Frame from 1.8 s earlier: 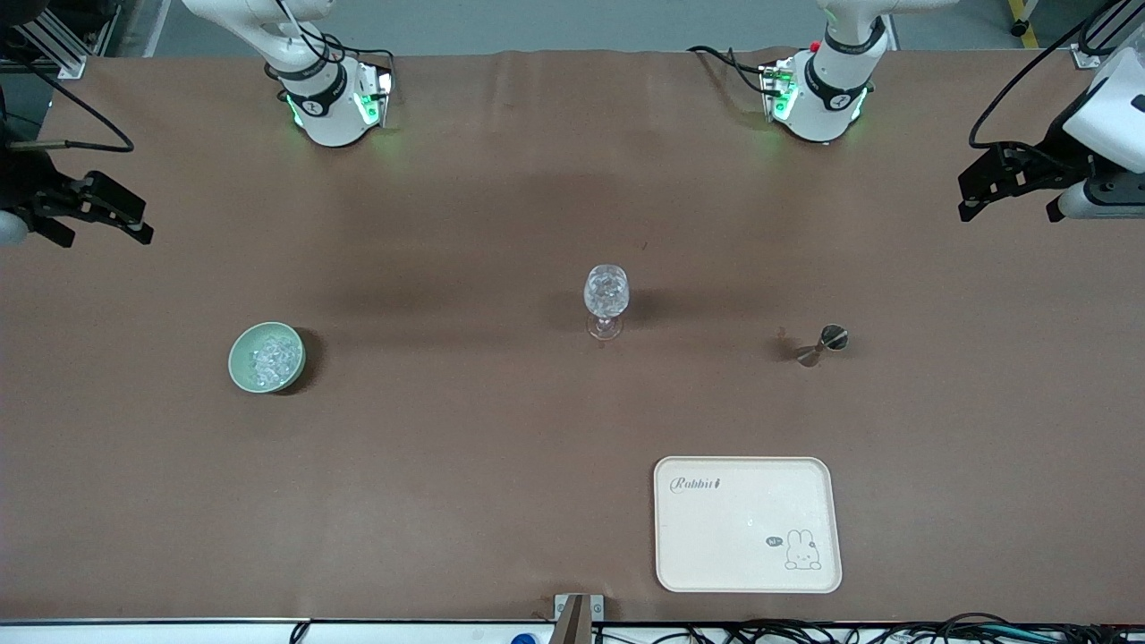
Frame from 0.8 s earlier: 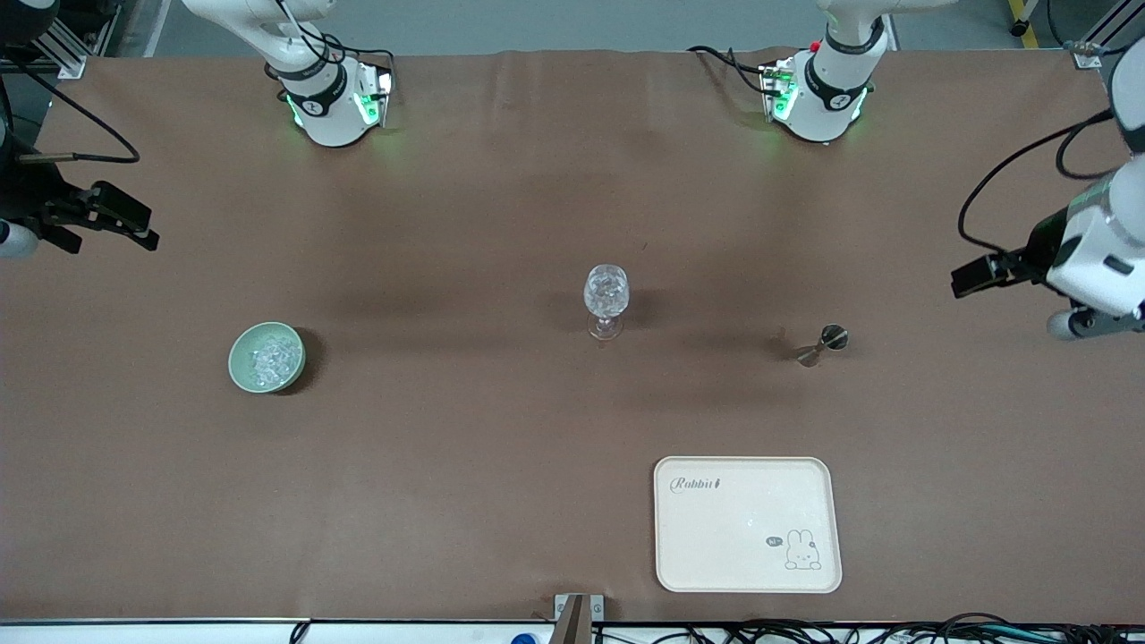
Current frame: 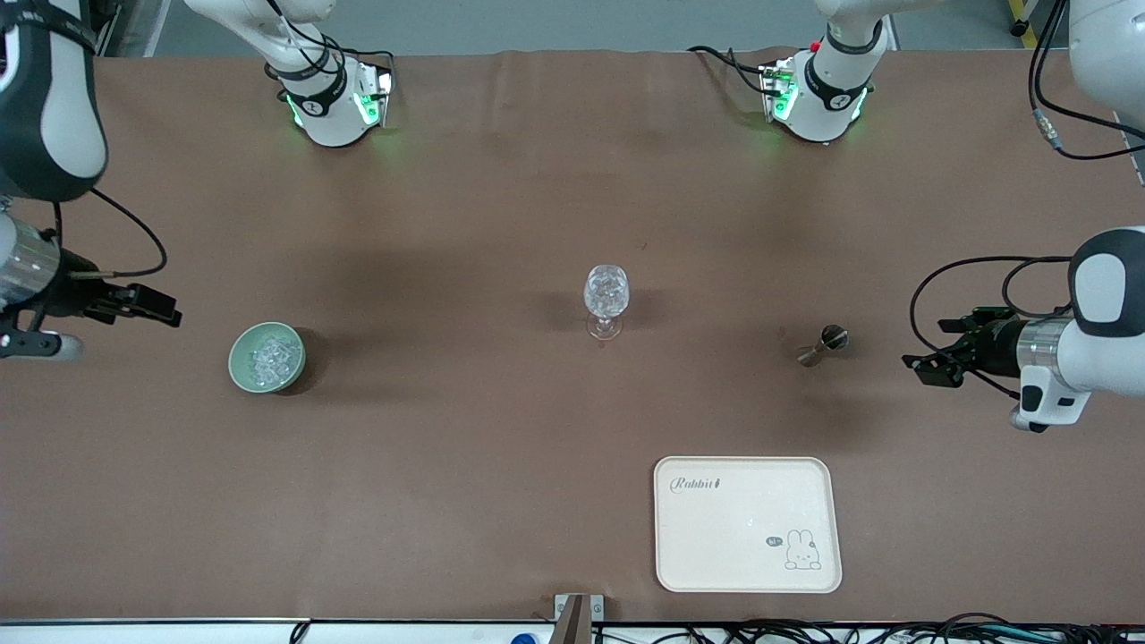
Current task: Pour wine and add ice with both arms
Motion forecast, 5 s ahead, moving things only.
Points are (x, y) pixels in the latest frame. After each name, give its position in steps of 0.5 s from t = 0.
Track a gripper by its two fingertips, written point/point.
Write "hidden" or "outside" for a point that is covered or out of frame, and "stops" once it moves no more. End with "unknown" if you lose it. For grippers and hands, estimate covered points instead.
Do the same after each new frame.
metal jigger: (821, 345) (821, 345) (821, 345) (821, 345) (821, 345) (821, 345) (821, 346) (820, 347) (817, 348) (810, 348) (771, 344)
clear ice cube: (270, 356) (270, 356) (270, 356) (270, 356) (270, 356) (270, 356) (244, 347) (195, 331) (174, 302) (178, 265) (158, 252)
robot's left gripper: (908, 360)/(940, 327) (890, 376)/(906, 338) (864, 385)/(873, 347) (839, 380)/(845, 344) (825, 369)/(831, 338) (821, 365)/(826, 337) (817, 363)/(822, 337) (814, 357)/(818, 340) (815, 353)/(817, 343) (808, 357)/(809, 347) (788, 360)/(790, 349)
robot's right gripper: (114, 317)/(174, 320) (165, 345)/(218, 348) (204, 362)/(251, 365) (233, 359)/(270, 362) (247, 354)/(272, 355) (257, 354)/(269, 355) (228, 352)/(242, 353) (171, 335)/(187, 336) (162, 290)/(180, 290) (174, 258)/(191, 258) (137, 237)/(156, 238)

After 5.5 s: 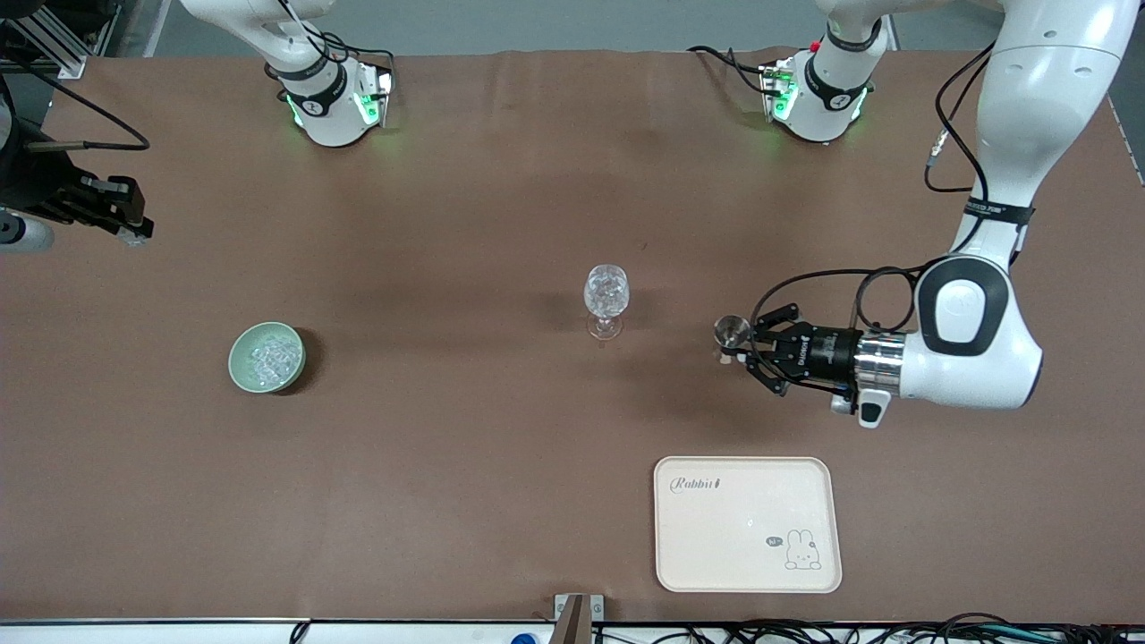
metal jigger: (730, 340) (685, 309) (654, 289) (644, 281) (641, 277) (637, 277) (632, 280) (628, 282) stops
clear ice cube: (136, 238) (138, 240) (143, 243) (144, 245) (146, 247) (147, 247) (147, 247) (147, 248) (167, 260) (249, 276) (317, 286)
robot's left gripper: (723, 348)/(726, 336) (686, 322)/(690, 310) (665, 302)/(669, 290) (655, 292)/(659, 281) (657, 291)/(660, 279) (656, 291)/(659, 279) (652, 294)/(654, 283) stops
robot's right gripper: (129, 230)/(149, 230) (132, 233)/(152, 232) (136, 234)/(155, 234) (138, 236)/(157, 235) (140, 239)/(159, 238) (140, 239)/(159, 239) (140, 239)/(159, 239) (140, 241)/(159, 241) (160, 253)/(179, 253) (243, 270)/(260, 272) (310, 277)/(327, 280)

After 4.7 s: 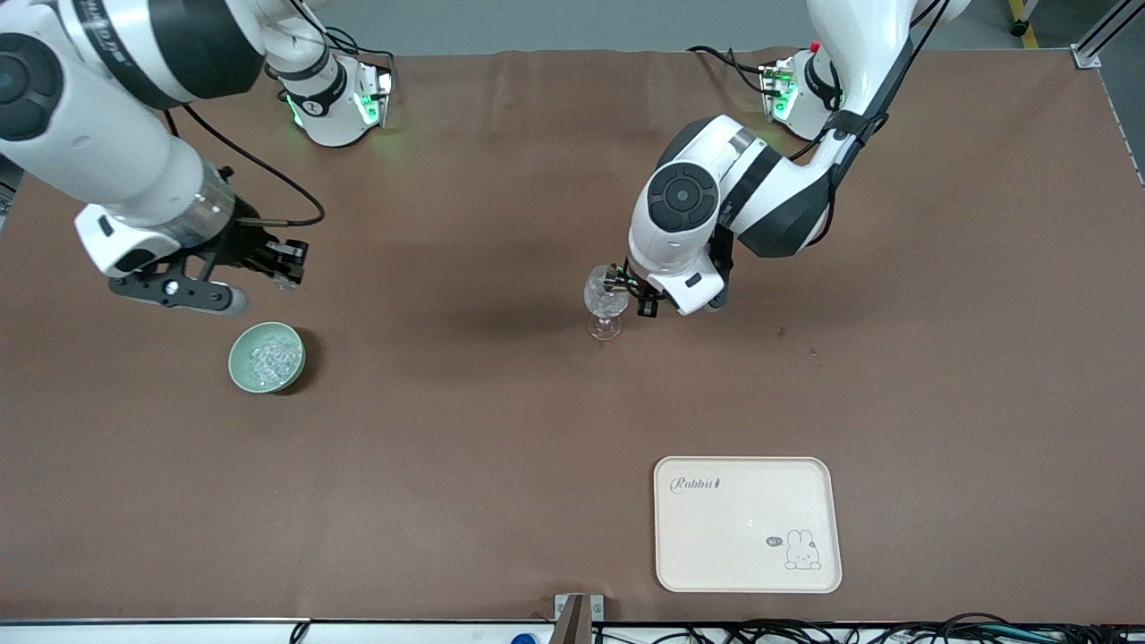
metal jigger: (623, 283) (623, 282) (630, 286) (654, 306) (737, 389) (766, 481) (773, 499) (777, 511) stops
clear ice cube: (286, 283) (334, 286) (358, 287) (374, 288) (466, 284) (598, 272) (608, 275) (612, 282) (608, 292) stops
robot's left gripper: (645, 293)/(647, 282) (648, 294)/(649, 282) (650, 293)/(652, 282) (671, 316)/(672, 303) (748, 400)/(747, 386) (769, 494)/(763, 480) (786, 521)/(780, 510) (778, 521)/(772, 510) (788, 534)/(766, 496) (817, 542)/(790, 490) (840, 517)/(825, 460)
robot's right gripper: (280, 273)/(297, 276) (333, 279)/(350, 281) (351, 276)/(368, 278) (360, 278)/(377, 281) (457, 273)/(473, 278) (573, 264)/(587, 268) (590, 265)/(604, 269) (597, 272)/(613, 277) (574, 277)/(619, 290) (447, 299)/(507, 315) (234, 301)/(296, 316)

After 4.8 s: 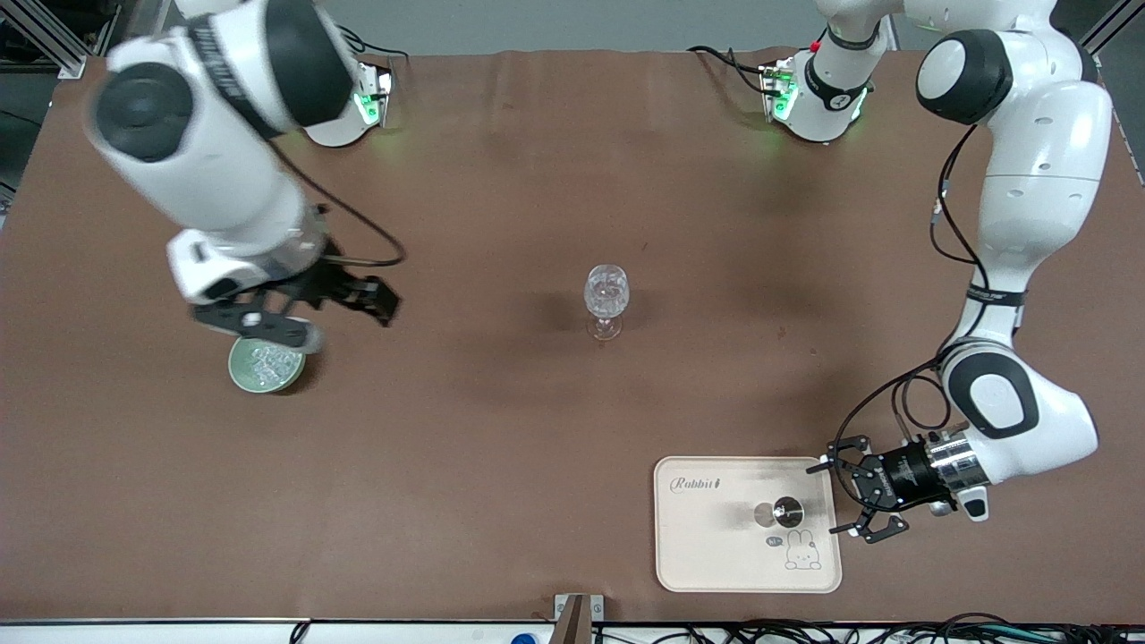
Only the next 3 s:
robot's left gripper: (833, 530)/(811, 475) (852, 499)/(844, 443) (884, 466)/(890, 410) (904, 423)/(928, 373) (935, 355)/(982, 317) (954, 267)/(1027, 253) (942, 200)/(1021, 194)
robot's right gripper: (319, 304)/(382, 320) (162, 290)/(225, 306) (91, 275)/(156, 287) (25, 252)/(99, 261) (43, 232)/(122, 231) stops

